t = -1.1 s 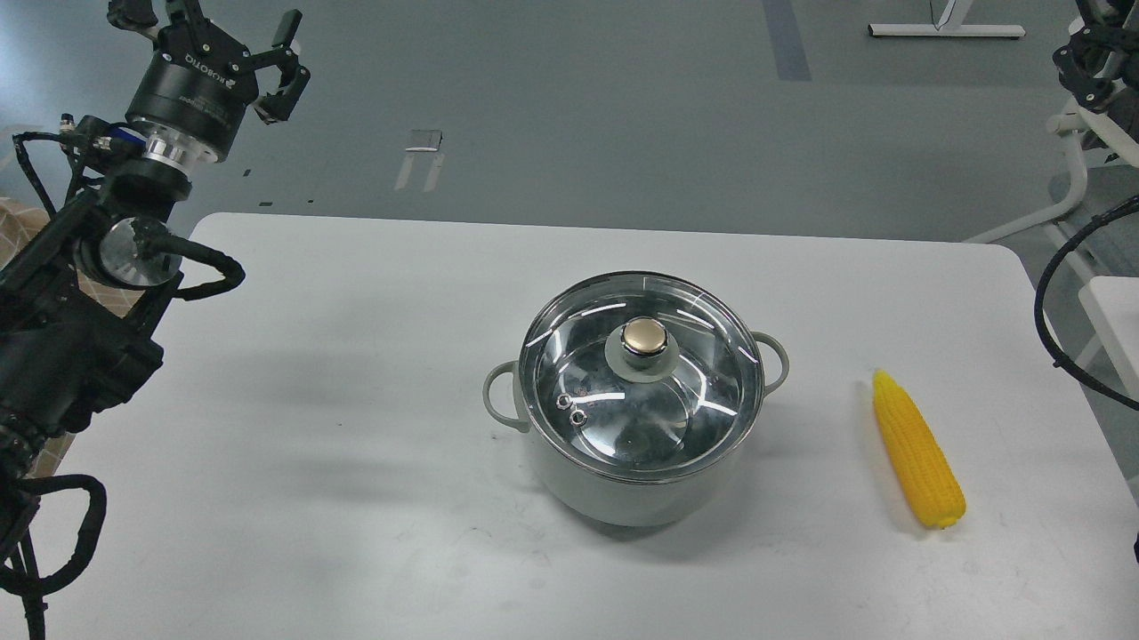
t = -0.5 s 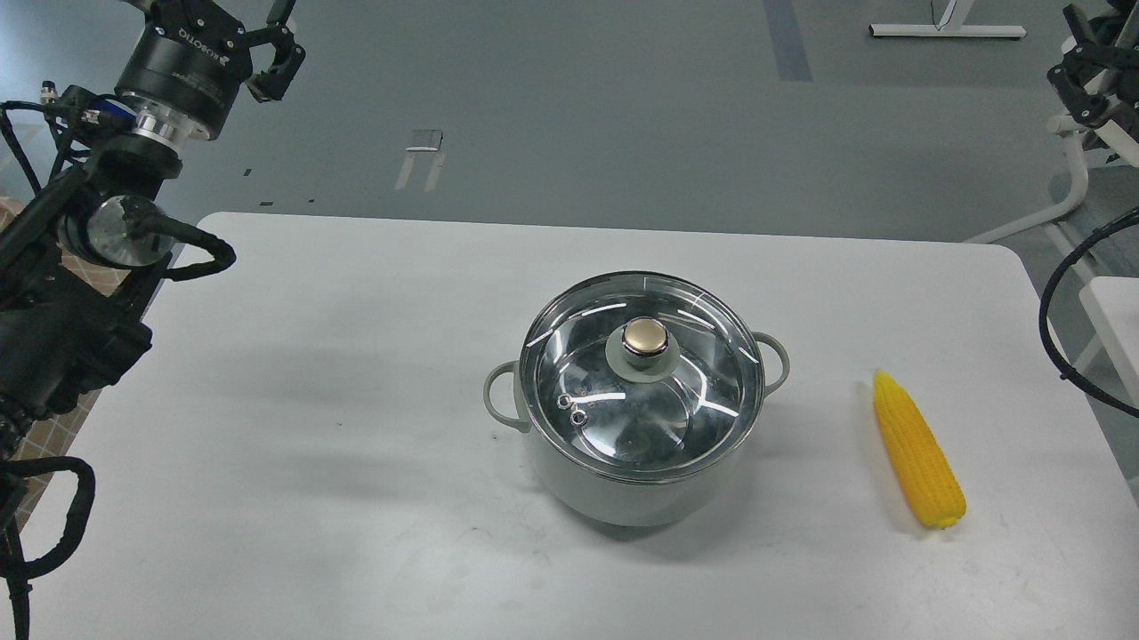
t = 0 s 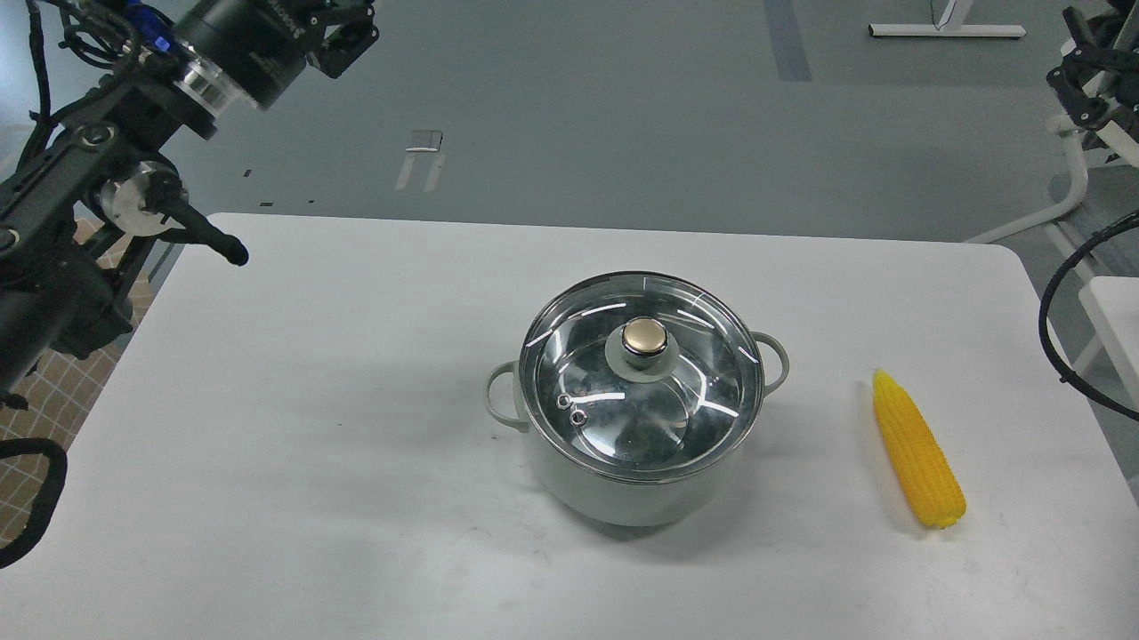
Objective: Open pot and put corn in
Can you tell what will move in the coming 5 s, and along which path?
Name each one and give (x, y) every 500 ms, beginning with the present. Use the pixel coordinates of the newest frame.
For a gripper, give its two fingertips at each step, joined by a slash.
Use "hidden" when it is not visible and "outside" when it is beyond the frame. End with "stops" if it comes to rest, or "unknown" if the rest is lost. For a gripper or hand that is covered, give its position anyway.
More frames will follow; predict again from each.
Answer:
glass pot lid with brass knob: (641, 373) (641, 373) (641, 373) (640, 372) (639, 369) (574, 352) (348, 334) (240, 388) (257, 408) stops
robot's left gripper: outside (658, 163)/(611, 133) (687, 328)/(652, 262) (668, 352)/(643, 306) (662, 339)/(650, 318) (649, 290)/(636, 266) (334, 236)/(316, 224) (259, 352)/(238, 343) (271, 376)/(218, 359) (234, 148)/(196, 167) outside
robot's right gripper: outside/(1083, 1) outside/(1085, 12) outside/(1100, 22) outside/(1097, 13) outside/(1098, 6) outside/(1092, 10) outside/(1092, 17) outside/(1089, 12) outside/(1081, 28) outside/(1096, 70) (1074, 106)/(1090, 168)

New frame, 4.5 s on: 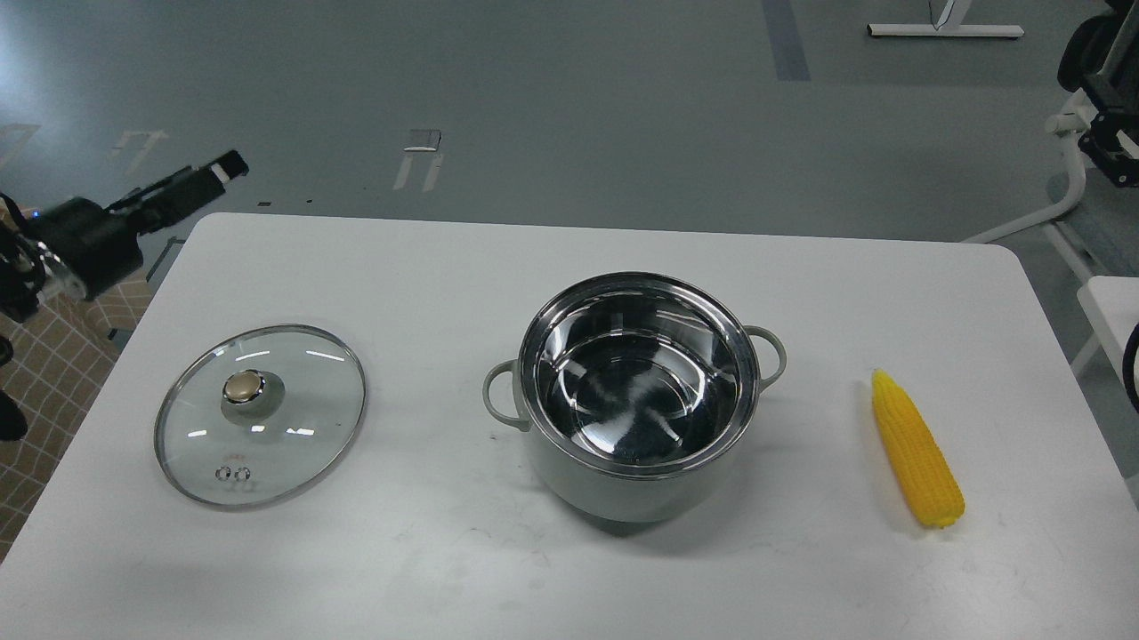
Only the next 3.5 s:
yellow corn cob: (918, 452) (918, 452) (918, 452) (913, 453) (816, 379) (718, 305) (662, 346) (650, 383)
robot's left gripper: (221, 106)/(193, 135) outside outside outside outside outside outside outside
robot's right gripper: outside/(1101, 74) (1061, 129)/(1088, 184) (918, 341)/(981, 354) (876, 431)/(906, 434) (921, 327)/(929, 329) (688, 269)/(698, 270) (620, 341)/(675, 335) (618, 333)/(673, 327)

